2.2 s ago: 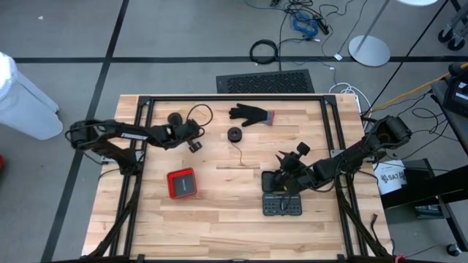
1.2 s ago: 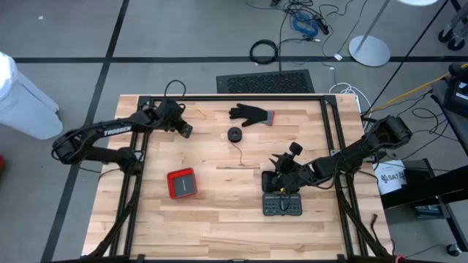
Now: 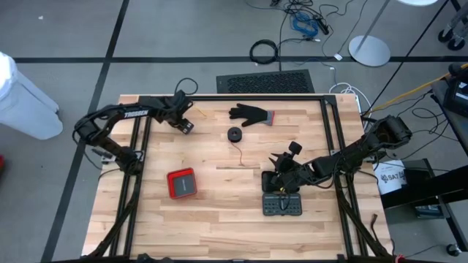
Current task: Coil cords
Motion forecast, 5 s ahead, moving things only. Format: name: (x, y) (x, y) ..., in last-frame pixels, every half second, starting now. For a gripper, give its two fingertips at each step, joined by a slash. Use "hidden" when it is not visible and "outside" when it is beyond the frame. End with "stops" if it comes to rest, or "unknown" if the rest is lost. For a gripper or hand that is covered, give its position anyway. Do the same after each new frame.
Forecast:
black spool of yellow wire: hidden hidden hidden (232, 127) (238, 125) (244, 124) (243, 125) (238, 122) (236, 117) (235, 127) (240, 130)
robot's left gripper: (177, 120)/(184, 126) (185, 123)/(188, 126) (208, 126)/(209, 127) (238, 126)/(237, 128) (244, 123)/(244, 125) (247, 124)/(247, 126) (246, 122)/(246, 124) (240, 121)/(241, 123) (234, 121)/(234, 123) (236, 129)/(236, 131) (241, 127)/(241, 129)
robot's right gripper: (270, 157)/(271, 154) (270, 157)/(271, 154) (262, 158)/(264, 155) (249, 150)/(250, 147) (248, 144)/(249, 141) (246, 143)/(246, 140) (244, 145)/(244, 144) (261, 133)/(261, 133) (262, 137)/(262, 137) (271, 135)/(271, 134) (265, 141)/(267, 133)

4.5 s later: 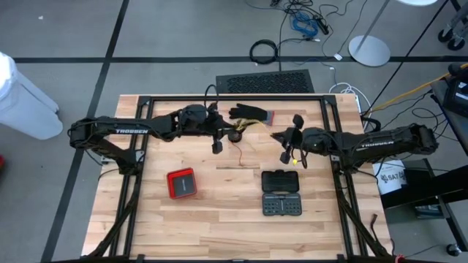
black spool of yellow wire: (235, 127) (240, 130) (244, 132) (247, 132) (249, 132) (249, 132) (249, 133) (249, 132) (249, 133) (258, 122) (268, 107)
robot's left gripper: (236, 129)/(236, 131) (241, 127)/(241, 129) (245, 132)/(245, 134) (251, 133)/(251, 135) (252, 134)/(252, 137) (252, 134)/(252, 136) (252, 134)/(252, 136) (253, 135)/(253, 137) (253, 135)/(253, 140) (251, 134)/(252, 145) (248, 134)/(250, 145)
robot's right gripper: (271, 135)/(271, 134) (265, 141)/(267, 133) (261, 137)/(264, 128) (258, 135)/(261, 127) (260, 131)/(262, 125) (260, 131)/(265, 122) (259, 131)/(262, 124) (259, 128)/(262, 122) (260, 127)/(261, 124) (260, 126)/(262, 123) (267, 122)/(267, 122)

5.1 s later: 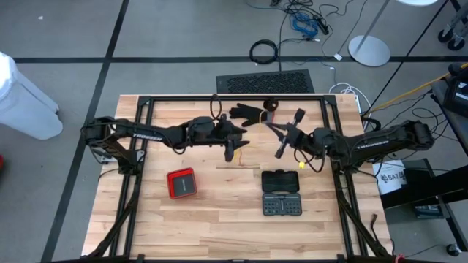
black spool of yellow wire: (271, 104) (272, 104) (272, 104) (273, 108) (274, 117) (268, 142) (260, 156) (258, 155) (257, 160) stops
robot's left gripper: (248, 132)/(250, 143) (250, 134)/(253, 144) (259, 150)/(260, 159) (256, 150)/(258, 159) (254, 159)/(254, 160) (246, 147)/(246, 147) (253, 140)/(253, 141) (256, 133)/(256, 134) stops
robot's right gripper: (267, 123)/(267, 123) (269, 130)/(271, 128) (273, 132)/(275, 129) (273, 131)/(275, 128) (280, 123)/(282, 120) (276, 134)/(277, 130) (266, 144)/(266, 140) (254, 147)/(254, 143) (256, 145)/(256, 141) (254, 153)/(254, 149) (253, 148)/(253, 145)

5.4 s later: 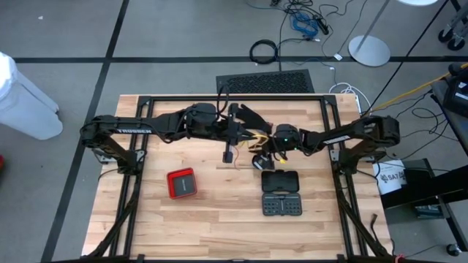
black spool of yellow wire: (260, 161) (261, 162) (259, 159) (256, 157) (255, 158) (255, 160) (253, 157) (253, 149) (261, 136) (269, 128) (270, 134)
robot's left gripper: (257, 136)/(257, 137) (250, 134)/(250, 135) (246, 131)/(246, 131) (246, 131)/(246, 131) (248, 134)/(248, 135) (250, 135)/(250, 136) (250, 136)/(250, 136) (236, 122)/(237, 132) (238, 129)/(240, 140) (240, 151)/(240, 162) (238, 150)/(239, 161)
robot's right gripper: (250, 151)/(249, 149) (248, 150)/(248, 150) (253, 152)/(252, 148) (252, 152)/(252, 148) (250, 150)/(250, 146) (250, 149)/(250, 146) (249, 145)/(249, 145) (248, 140)/(248, 140) (263, 120)/(263, 120) (271, 115)/(271, 115) (272, 130)/(272, 130)

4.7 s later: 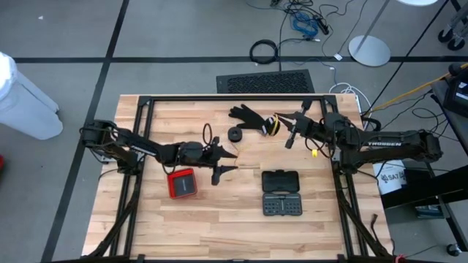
black spool of yellow wire: (271, 126) (269, 138) (268, 150) (266, 153) (266, 152) (265, 153) (260, 151) (253, 146) (255, 148) (254, 147) (251, 147)
robot's left gripper: (237, 157)/(237, 167) (239, 142)/(241, 153) (251, 145)/(250, 154) (258, 142)/(260, 149) (262, 145)/(263, 152) (264, 153)/(264, 153) (261, 157)/(261, 157) (252, 149)/(252, 149) (253, 152)/(253, 152) stops
robot's right gripper: (274, 114)/(274, 114) (269, 140)/(269, 140) (266, 143)/(266, 143) (261, 140)/(261, 140) (260, 140)/(260, 140) (260, 140)/(260, 140) (263, 144)/(263, 141) (269, 146)/(269, 142) (263, 151)/(263, 147) (259, 147)/(259, 145) (259, 145)/(259, 145)

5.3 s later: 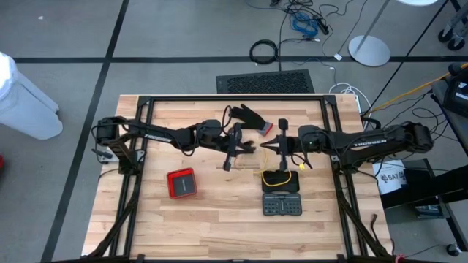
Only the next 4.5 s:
black spool of yellow wire: (249, 146) (249, 146) (249, 147) (249, 147) (250, 143) (249, 132) (246, 127) stops
robot's left gripper: (254, 153)/(254, 153) (247, 140)/(247, 141) (248, 138)/(249, 145) (251, 142)/(251, 145) (253, 142)/(253, 142) (248, 130)/(248, 130) (245, 122)/(245, 122) stops
robot's right gripper: (260, 145)/(260, 145) (265, 148)/(265, 145) (265, 148)/(265, 145) (265, 148)/(265, 145) (265, 148)/(265, 144) (260, 158)/(260, 155) (252, 151)/(253, 147) stops

